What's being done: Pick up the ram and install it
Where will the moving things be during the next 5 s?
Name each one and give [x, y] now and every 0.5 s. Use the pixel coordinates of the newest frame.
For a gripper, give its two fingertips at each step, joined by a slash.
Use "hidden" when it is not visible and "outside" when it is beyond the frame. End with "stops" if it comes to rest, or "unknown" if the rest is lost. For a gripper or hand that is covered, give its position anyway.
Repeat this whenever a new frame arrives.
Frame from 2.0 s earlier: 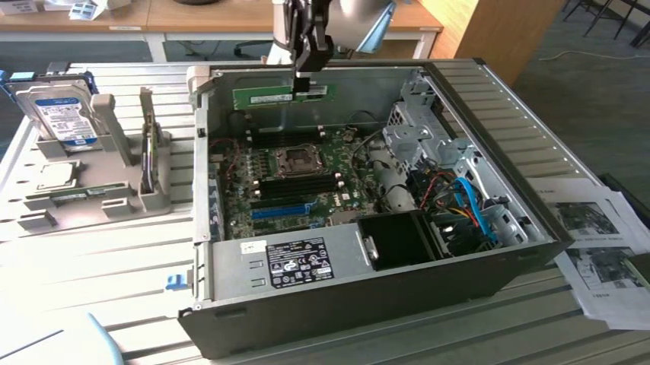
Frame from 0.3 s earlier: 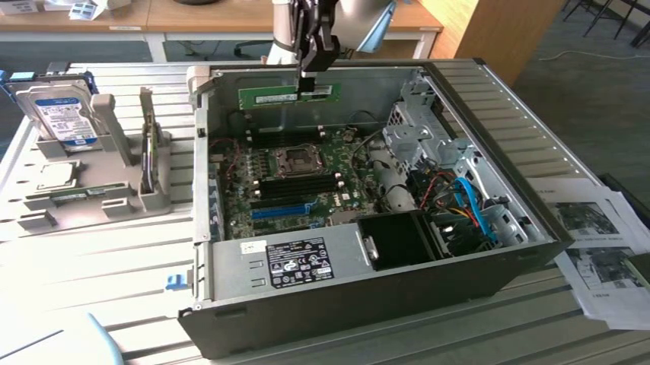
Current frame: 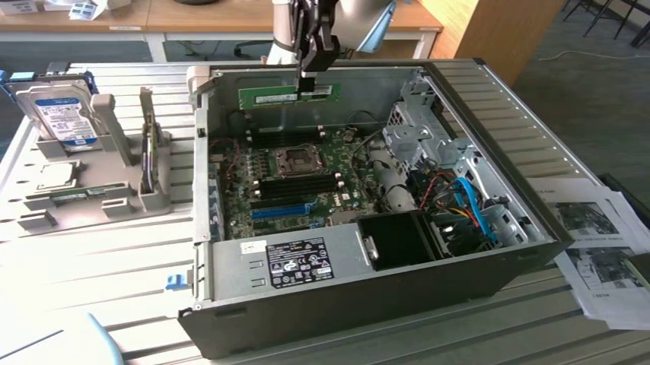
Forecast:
green RAM stick: [289, 96] [289, 96] [289, 96] [289, 97] [289, 100] [288, 102] [289, 106] [289, 109] stops
robot gripper: [307, 91]/[306, 87] [307, 91]/[306, 87] [307, 91]/[306, 87] [307, 93]/[306, 89] [307, 96]/[306, 92] [307, 98]/[306, 94] [307, 102]/[306, 98] [307, 105]/[306, 101] stops

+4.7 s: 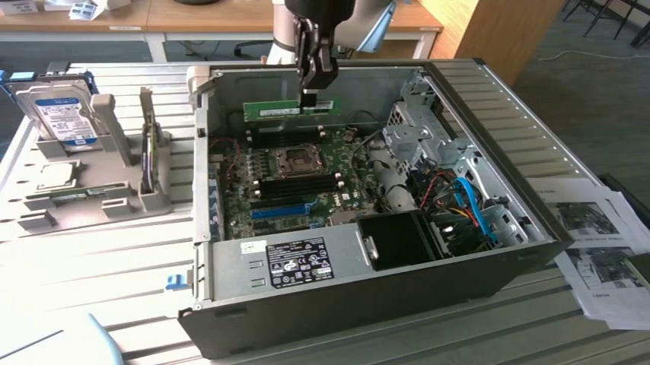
green RAM stick: [291, 109] [294, 110] [296, 110] [299, 110] [300, 113] [299, 117] [299, 119] [299, 121] [299, 123] stops
robot gripper: [309, 106]/[308, 102] [311, 107]/[310, 103] [314, 107]/[312, 103] [316, 107]/[315, 103] [316, 110]/[315, 106] [316, 114]/[315, 110] [316, 116]/[315, 112] [316, 118]/[315, 114] stops

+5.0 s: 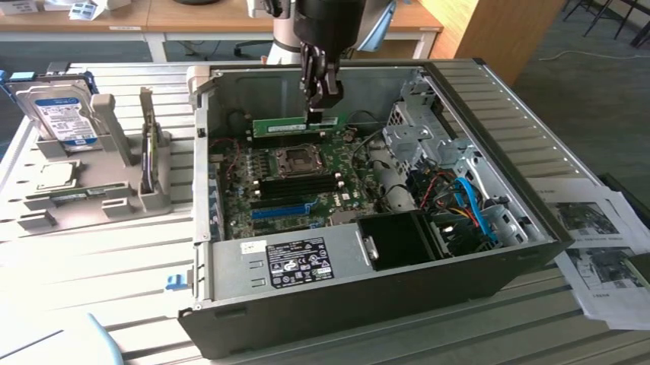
green RAM stick: [299, 127] [299, 129] [299, 131] [298, 133] [298, 135] [298, 138] [298, 139] [298, 140] [298, 142] stops
robot gripper: [315, 123]/[314, 119] [315, 125]/[314, 121] [315, 127]/[314, 123] [315, 130]/[314, 126] [314, 132]/[313, 128] [314, 134]/[313, 130] [314, 136]/[313, 132] [313, 137]/[312, 133] [313, 139]/[312, 135] stops

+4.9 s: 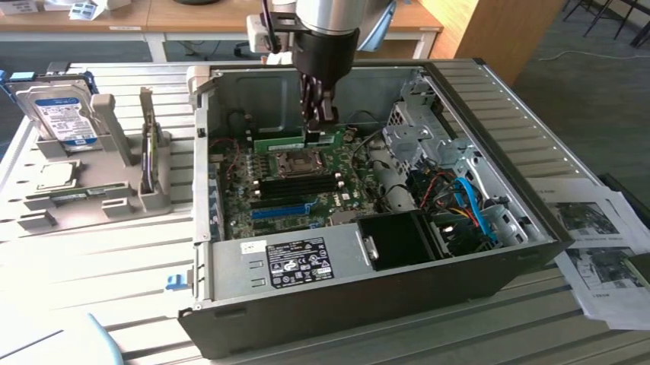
green RAM stick: [298, 145] [298, 148] [298, 150] [298, 154] [297, 157] [297, 160] [297, 163] stops
robot gripper: [313, 142]/[312, 138] [312, 144]/[311, 140] [312, 147]/[311, 143] [312, 151]/[311, 147] [311, 154]/[310, 150] [311, 158]/[310, 154] [311, 161]/[310, 157] stops

